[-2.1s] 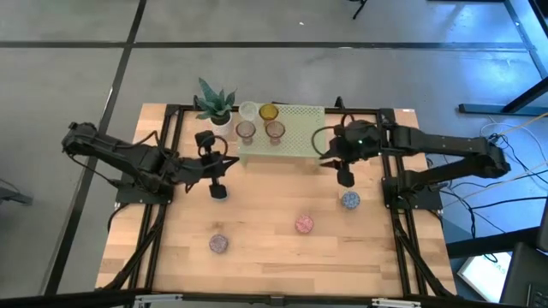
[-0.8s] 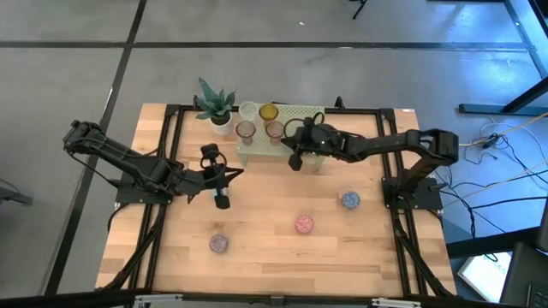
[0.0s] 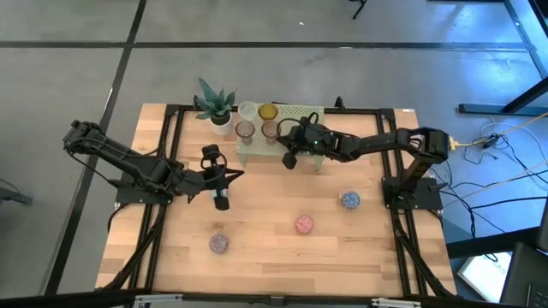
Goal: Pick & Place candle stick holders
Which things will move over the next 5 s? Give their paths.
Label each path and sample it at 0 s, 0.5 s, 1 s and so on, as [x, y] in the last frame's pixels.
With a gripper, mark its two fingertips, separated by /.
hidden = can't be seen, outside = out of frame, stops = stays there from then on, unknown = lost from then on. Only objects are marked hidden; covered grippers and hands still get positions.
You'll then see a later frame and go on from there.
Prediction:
robot's right gripper: [277, 138]/[277, 138] [276, 140]/[276, 140] [274, 141]/[274, 140] [273, 142]/[273, 142] [273, 140]/[273, 140] [272, 139]/[272, 139] [273, 134]/[273, 134] [273, 136]/[273, 136] [285, 149]/[285, 149] [295, 162]/[295, 156] [317, 188]/[316, 176]

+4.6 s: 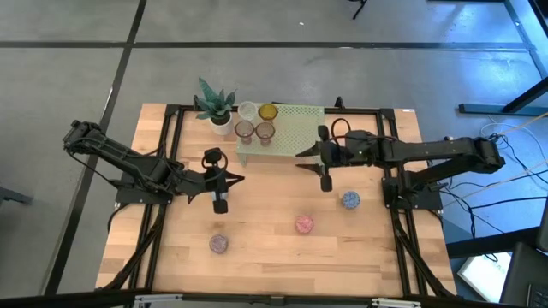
robot's left gripper: [244, 178]/[244, 178] [244, 177]/[244, 177] [244, 164]/[244, 165] [242, 164]/[243, 168] [242, 159]/[243, 166] [242, 159]/[244, 166] [242, 160]/[244, 168] [242, 162]/[244, 169] [242, 164]/[244, 171] stops
robot's right gripper: [296, 165]/[296, 156] [326, 194]/[326, 183] [350, 207]/[354, 194] [354, 208]/[357, 195] [347, 206]/[351, 193] [348, 202]/[354, 190] stops

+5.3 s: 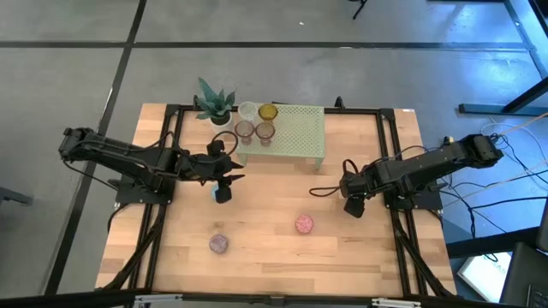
blue patterned candle tin: hidden hidden hidden hidden [353, 196] [352, 197] [352, 197] [351, 196] [347, 196] [334, 190] [314, 159]
robot's right gripper: [351, 203]/[357, 191] [351, 202]/[357, 190] [349, 204]/[356, 192] [347, 205]/[353, 193] [347, 207]/[354, 192] [350, 209]/[359, 193] [349, 207]/[357, 190] [349, 206]/[356, 192] [348, 209]/[354, 195] [334, 211]/[338, 196] [312, 169]/[316, 152]

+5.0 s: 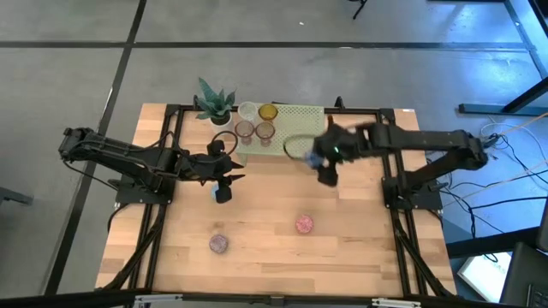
blue patterned candle tin: [314, 159] [312, 136] [310, 122] stops
robot's right gripper: [312, 169]/[316, 152] [309, 135]/[314, 119] [313, 131]/[317, 116] [312, 130]/[316, 114] [312, 129]/[317, 114] [308, 127]/[313, 112] [308, 132]/[312, 117] [310, 132]/[315, 114] [313, 132]/[318, 114] [316, 144]/[319, 125] [320, 202]/[319, 181]

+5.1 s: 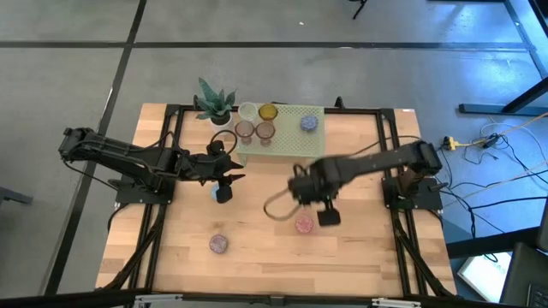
robot's right gripper: [324, 213]/[320, 192] [314, 233]/[309, 213] [309, 230]/[305, 211] [306, 233]/[301, 214] [304, 234]/[300, 215] [306, 234]/[302, 215] [305, 233]/[302, 217] [307, 232]/[303, 217] [309, 213]/[306, 196] [306, 175]/[304, 156] [300, 145]/[299, 127]

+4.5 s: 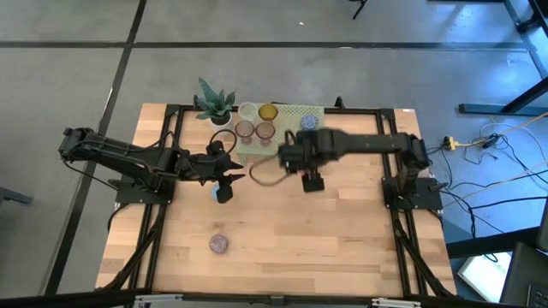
robot's right gripper: [306, 175]/[304, 156] [300, 145]/[299, 127] [295, 128]/[294, 112] [292, 126]/[291, 109] [291, 127]/[290, 111] [291, 127]/[290, 111] [293, 125]/[292, 109] [293, 125]/[292, 109] [293, 127]/[292, 110] [291, 129]/[290, 114] [291, 133]/[291, 117]

